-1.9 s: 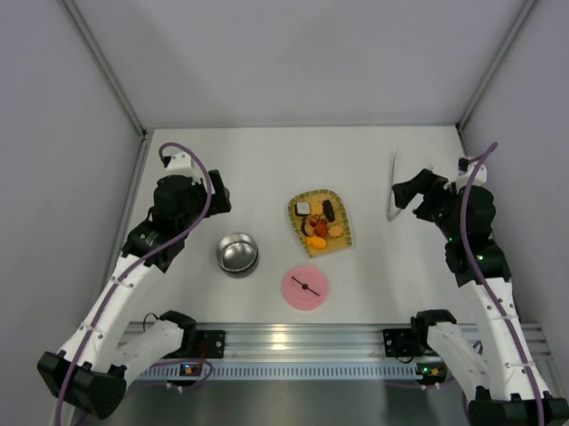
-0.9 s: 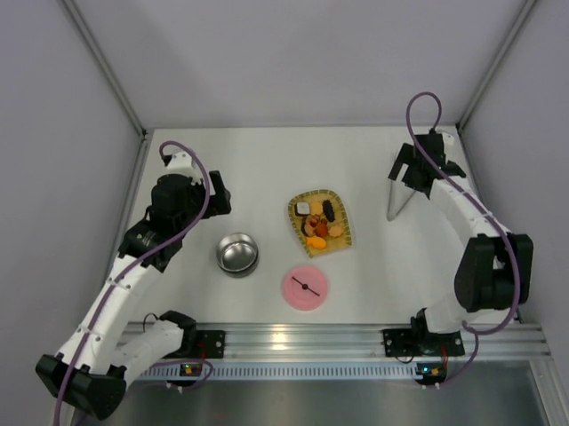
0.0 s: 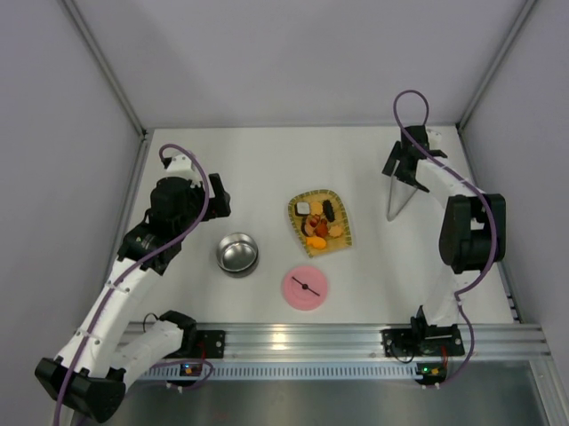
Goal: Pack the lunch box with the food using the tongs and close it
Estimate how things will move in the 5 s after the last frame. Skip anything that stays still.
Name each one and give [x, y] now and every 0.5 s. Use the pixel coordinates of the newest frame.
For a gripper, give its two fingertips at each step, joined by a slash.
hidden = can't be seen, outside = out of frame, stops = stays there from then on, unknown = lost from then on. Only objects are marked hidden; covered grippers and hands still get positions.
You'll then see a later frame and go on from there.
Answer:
metal tongs: [402, 186] [402, 186] [402, 186] [402, 186] [402, 186] [402, 186] [401, 187] [406, 178] [408, 174] [385, 179] [347, 194]
right gripper: [384, 173]/[427, 191] [383, 179]/[426, 196] [382, 183]/[425, 200] [381, 189]/[421, 205] [380, 188]/[421, 205] [382, 189]/[417, 204] [385, 190]/[415, 203] [391, 188]/[420, 200] [394, 188]/[422, 199] [375, 193]/[402, 197] [344, 212]/[367, 204]

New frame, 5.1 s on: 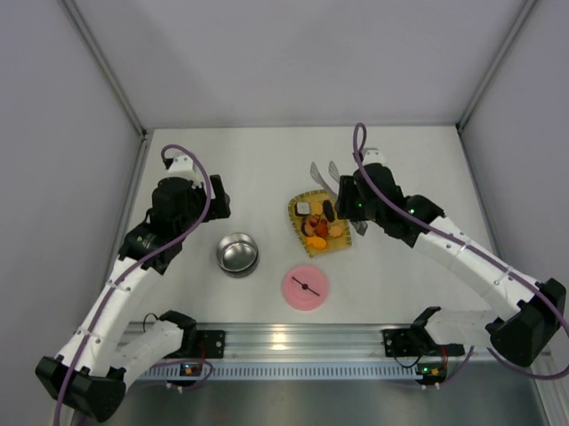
metal tongs: [341, 197] [319, 221] [318, 224] [318, 227] [318, 227] [309, 216] [275, 245] [266, 260] [278, 245] [316, 221] [335, 225]
white and black sushi piece: [302, 209] [302, 209] [302, 209] [302, 209] [304, 208] [291, 194] [248, 226] [243, 245] [246, 251] stops
right gripper: [339, 215]/[361, 205] [318, 236]/[339, 225] [316, 238]/[336, 227] [314, 240]/[335, 229] [315, 239]/[332, 230] [308, 232]/[324, 223] [278, 260]/[292, 248] [269, 275]/[284, 262] [278, 264]/[298, 248] [313, 241]/[334, 229] [331, 240]/[351, 230]

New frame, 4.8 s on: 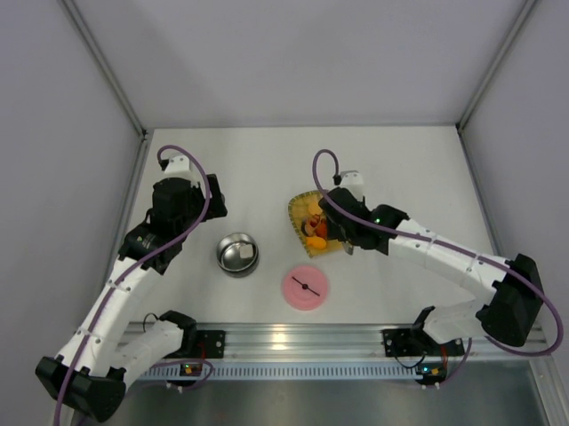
metal tongs: [334, 223] [336, 228] [336, 232] [339, 221] [292, 238] [265, 258] [261, 262] [280, 241] [321, 245] [335, 248] [334, 251]
black sea cucumber piece: hidden hidden hidden [328, 194] [270, 216] [240, 239] [233, 254] [232, 261] stops
right gripper: [331, 238]/[351, 228] [331, 244]/[352, 234] [333, 247]/[350, 239] [336, 238]/[352, 231] [294, 255]/[308, 245] [270, 275]/[283, 263] [264, 280]/[279, 266] [281, 264]/[300, 249] [319, 264]/[340, 251] [332, 266]/[352, 255] [334, 267]/[350, 258]

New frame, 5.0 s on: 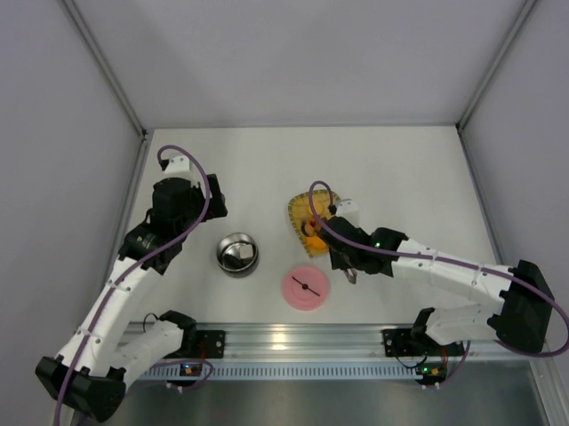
metal tongs: [334, 251] [338, 240] [311, 239] [273, 255] [260, 259] [294, 241] [323, 228] stops
red-brown chicken piece: [321, 229] [323, 215] [292, 215] [250, 234] [239, 251] stops
right gripper: [334, 267]/[350, 258] [337, 258]/[353, 250] [311, 257]/[327, 248] [277, 272]/[291, 260] [264, 277]/[281, 261] [295, 261]/[314, 246] [319, 246]/[341, 235] [318, 242]/[341, 231] stops

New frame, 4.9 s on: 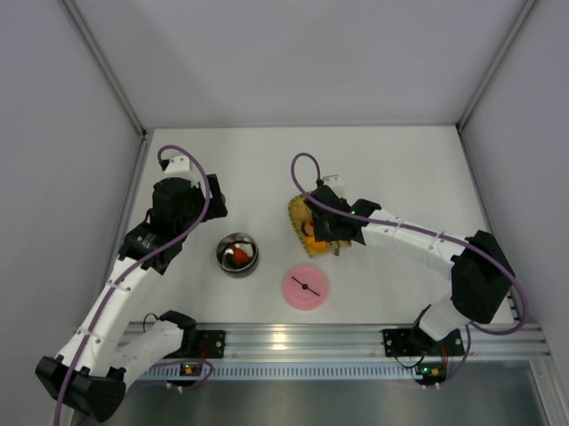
metal tongs: [324, 226] [324, 219] [325, 211] [282, 238] [259, 255] [254, 259] [286, 249] [329, 238] [327, 241] stops
round orange cracker: hidden hidden [314, 190] [262, 217] [235, 236] [227, 249] stops
right gripper: [317, 240]/[338, 231] [319, 235]/[338, 226] [321, 229]/[339, 221] [283, 256]/[298, 244] [263, 273]/[277, 259] [258, 277]/[274, 262] [286, 268]/[305, 253] [326, 255]/[347, 244] [324, 257]/[343, 245] stops

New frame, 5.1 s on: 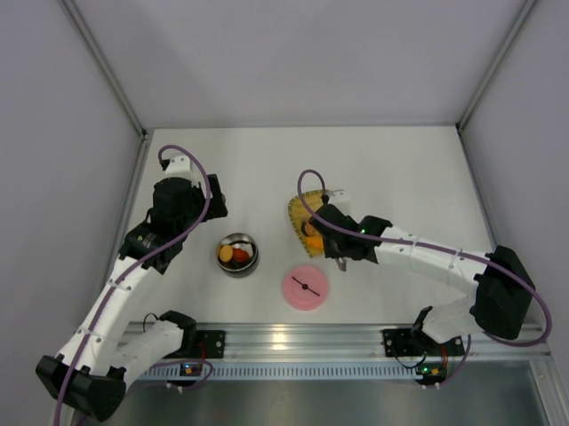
metal tongs: [325, 242] [309, 228] [275, 257] [269, 261] [306, 238] [341, 244] [346, 250] [344, 253] stops
small red and orange meat roll: [314, 223] [292, 204] [252, 238] [249, 246] stops
right gripper: [325, 256]/[340, 248] [309, 249]/[323, 239] [278, 275]/[291, 263] [271, 280]/[288, 264] [307, 262]/[327, 247] [337, 266]/[359, 254] [339, 268]/[361, 257] [336, 270]/[359, 259] [336, 271]/[358, 261] stops

